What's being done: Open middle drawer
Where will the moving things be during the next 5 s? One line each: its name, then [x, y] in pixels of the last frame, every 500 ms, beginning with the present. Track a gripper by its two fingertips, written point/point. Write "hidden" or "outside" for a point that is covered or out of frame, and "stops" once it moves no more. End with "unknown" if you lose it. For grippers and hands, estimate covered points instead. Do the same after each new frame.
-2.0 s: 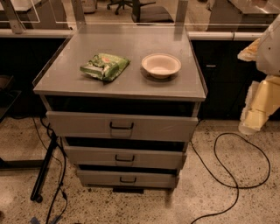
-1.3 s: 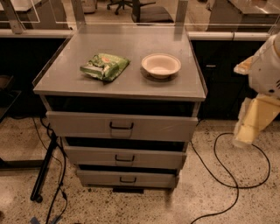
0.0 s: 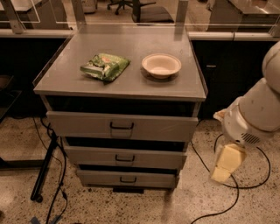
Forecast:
robot gripper with yellow fingers: [214, 116]/[215, 181] [199, 124]/[196, 183] [194, 129]/[190, 185] [195, 134]/[189, 191] [196, 136]/[189, 193] [194, 142]/[187, 198] [193, 145]/[185, 200] [185, 153]/[176, 205] [179, 157]/[170, 206] [173, 158]/[162, 206] [166, 159]/[155, 206]

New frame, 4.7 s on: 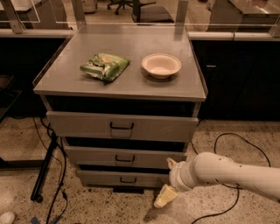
grey drawer with black handle: [125, 155] [125, 155] [125, 155] [125, 155] [125, 155] [125, 155] [125, 155] [125, 155] [125, 155] [124, 160] [124, 163]
robot gripper with yellow fingers: [168, 159]/[157, 206] [166, 160]/[154, 205] [162, 154]/[149, 197] [158, 148]/[145, 189] [158, 148]/[145, 189] [157, 147]/[144, 187] [156, 146]/[144, 184] [155, 146]/[143, 183] [154, 146]/[142, 184] [158, 157]/[152, 199] [158, 159]/[152, 201]

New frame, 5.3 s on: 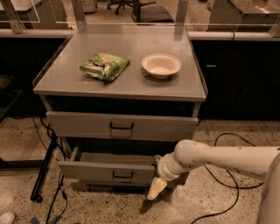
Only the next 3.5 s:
grey drawer with black handle: [123, 163] [123, 163] [122, 170] [121, 177] [121, 177] [121, 177] [121, 179] [120, 183]
robot gripper with yellow fingers: [156, 157]/[150, 199] [157, 160]/[150, 202] [157, 168]/[153, 212] [158, 177]/[157, 221] [160, 180]/[158, 222] [161, 183]/[160, 222] [165, 188]/[164, 222] [171, 194]/[171, 222]

